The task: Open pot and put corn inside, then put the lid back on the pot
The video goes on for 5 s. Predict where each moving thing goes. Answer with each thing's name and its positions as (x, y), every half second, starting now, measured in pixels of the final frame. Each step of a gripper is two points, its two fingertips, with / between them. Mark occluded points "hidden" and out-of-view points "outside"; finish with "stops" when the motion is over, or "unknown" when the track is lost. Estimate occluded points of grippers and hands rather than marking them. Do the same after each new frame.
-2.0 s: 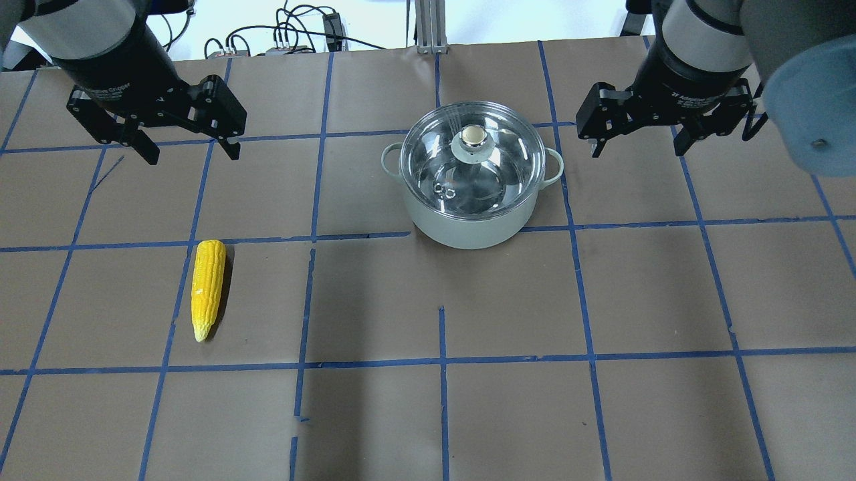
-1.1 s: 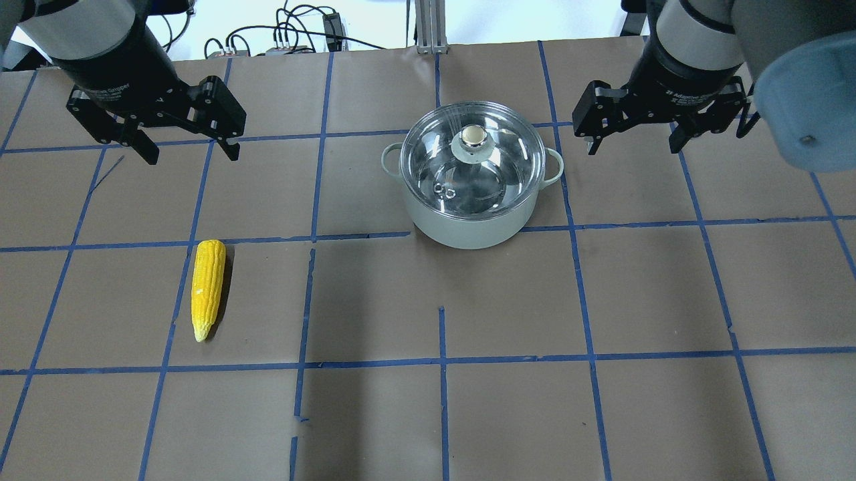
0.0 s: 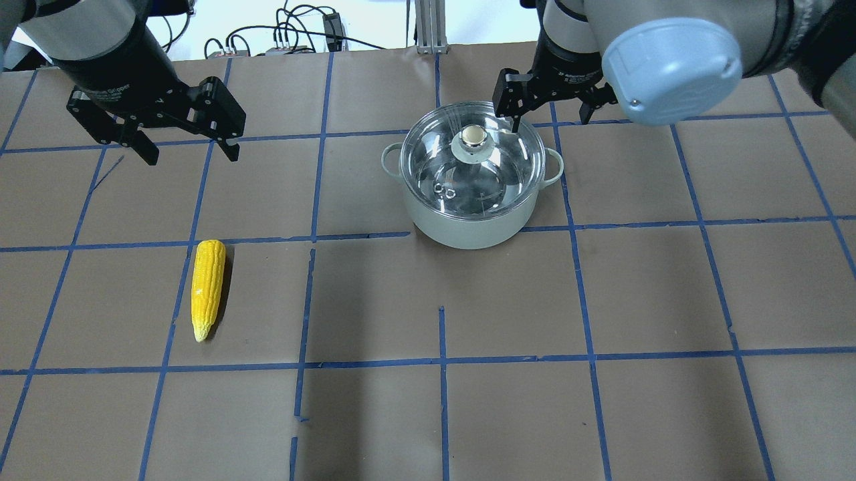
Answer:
glass pot lid: (472, 159) (472, 159) (472, 159) (472, 159) (472, 159) (472, 159) (472, 159) (476, 158) (505, 123) (538, 82) (581, 91)
robot's left gripper: (158, 157)/(233, 154) (158, 158)/(233, 155) (158, 158)/(233, 155) (158, 158)/(233, 155) (158, 158)/(232, 155) (158, 158)/(232, 154) (157, 158)/(232, 154) (158, 158)/(232, 155) (157, 158)/(232, 154) (162, 166)/(236, 162) (159, 199)/(216, 199)
robot's right gripper: (515, 130)/(579, 123) (498, 138)/(556, 132) (473, 139)/(528, 133) (459, 126)/(511, 120) (447, 133)/(498, 127) (449, 147)/(497, 141) (455, 150)/(499, 143) (463, 146)/(491, 142) (466, 124)/(495, 119) (518, 65)/(552, 60) (595, 42)/(632, 35)

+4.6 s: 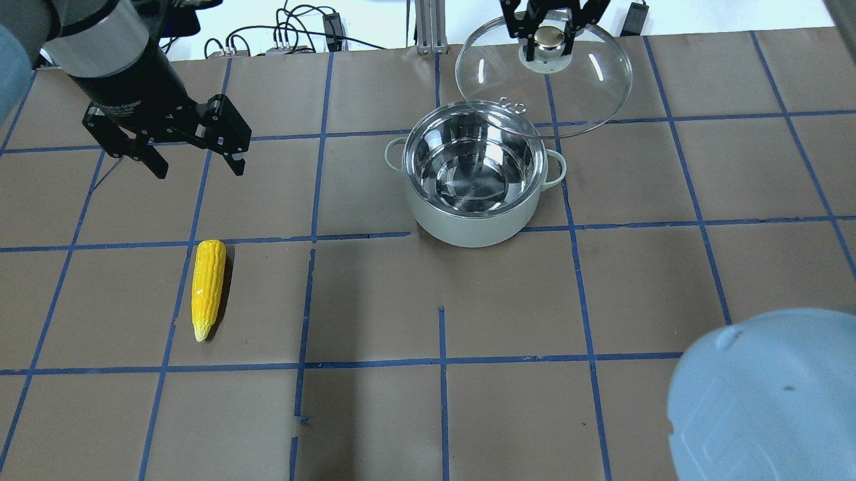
glass pot lid: (543, 76) (587, 93) (630, 110) (655, 135) (654, 161) (648, 164) (642, 160) (633, 151) (627, 142) (630, 137) (639, 150)
yellow corn cob: (207, 289) (207, 289) (207, 289) (207, 289) (216, 277) (251, 233) (325, 186) (411, 156) (455, 150) (467, 161) (472, 169)
robot's left gripper: (165, 170)/(236, 167) (157, 205)/(212, 205) (171, 240)/(217, 244) (185, 259)/(226, 262) (199, 261)/(218, 262) (225, 213)/(239, 213) (316, 151)/(329, 151) (403, 116)/(417, 116) (445, 117)/(458, 117) (453, 128)/(469, 128) (435, 124)/(480, 124)
robot's right gripper: (529, 60)/(564, 54) (605, 41)/(643, 34) (648, 64)/(693, 57) (638, 127)/(680, 120) (641, 148)/(682, 142) (636, 155)/(676, 149) (627, 147)/(667, 141) (622, 142)/(660, 136) (614, 127)/(652, 121) (617, 125)/(655, 120) (626, 137)/(665, 130)

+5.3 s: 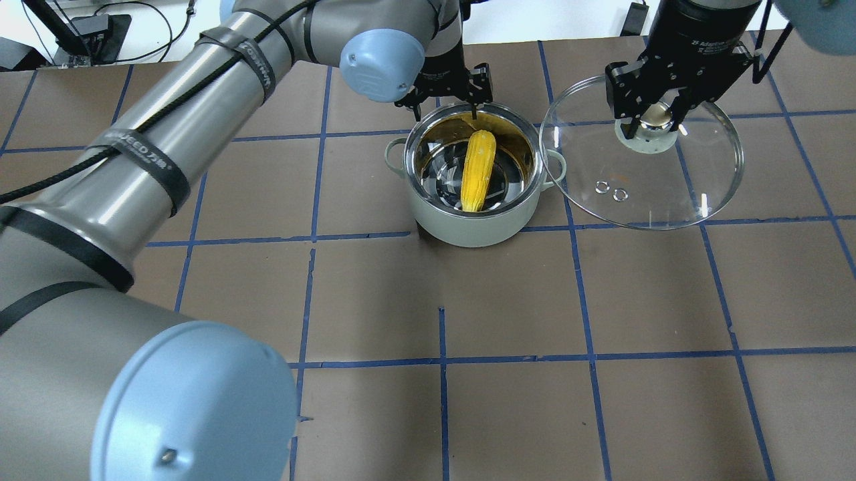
glass pot lid: (641, 151) (644, 156) (639, 157) (619, 153) (560, 139) (506, 135) (493, 143) (486, 145) (479, 147) (476, 148) (472, 150)
robot's left gripper: (417, 113)/(468, 111) (323, 111)/(378, 110) (200, 151)/(266, 147) (172, 143)/(246, 141) (173, 140)/(245, 141) (168, 137)/(241, 139) (170, 131)/(241, 135) stops
robot's right gripper: (627, 138)/(666, 131) (630, 142)/(669, 135) (632, 151)/(671, 144) (604, 140)/(642, 133) (547, 122)/(583, 114) (485, 119)/(517, 114) (481, 132)/(511, 127) (472, 133)/(501, 128) (467, 129)/(496, 125) (466, 130)/(494, 127) (460, 135)/(488, 132)

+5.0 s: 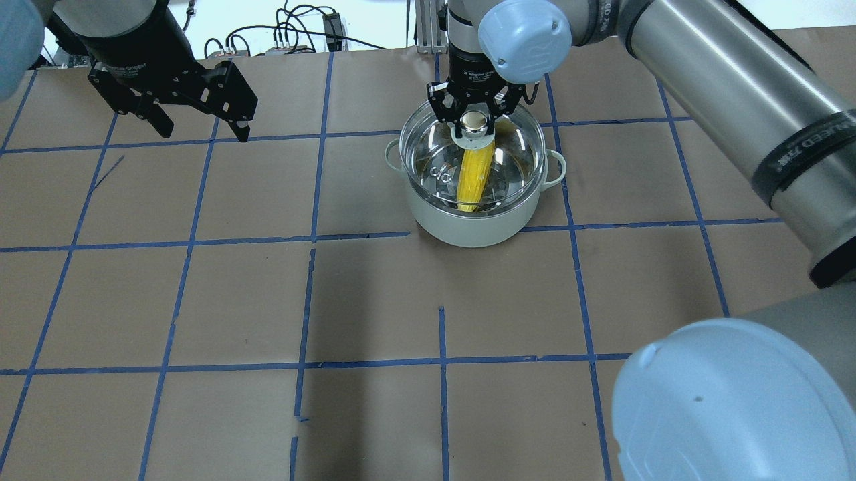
robot's right gripper: (460, 135)/(488, 132) (456, 136)/(484, 133) (459, 136)/(488, 133) (462, 136)/(490, 133) (460, 139)/(489, 136) (460, 141)/(489, 138) (461, 144)/(489, 141) (459, 144)/(489, 141) (451, 137)/(504, 132) (475, 114)/(530, 111) (532, 88)/(594, 86)

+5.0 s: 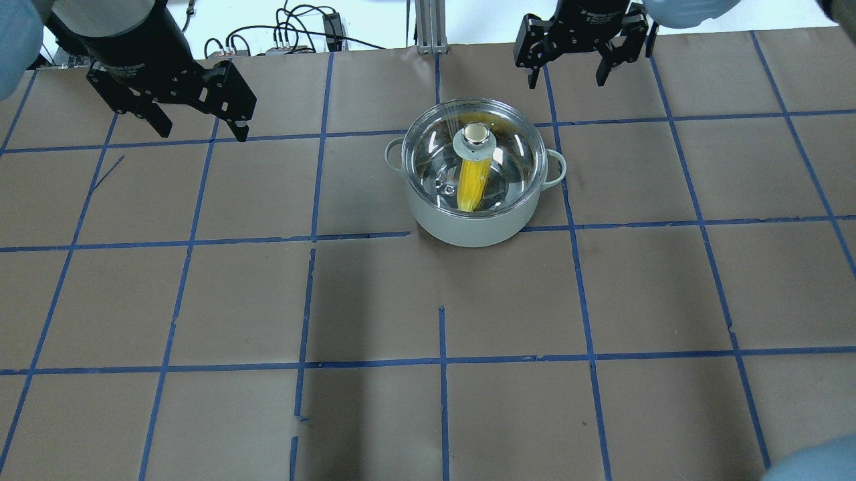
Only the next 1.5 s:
robot's right gripper: (532, 88)/(594, 86) (559, 107)/(628, 104) (590, 96)/(661, 95) (600, 103)/(672, 100)

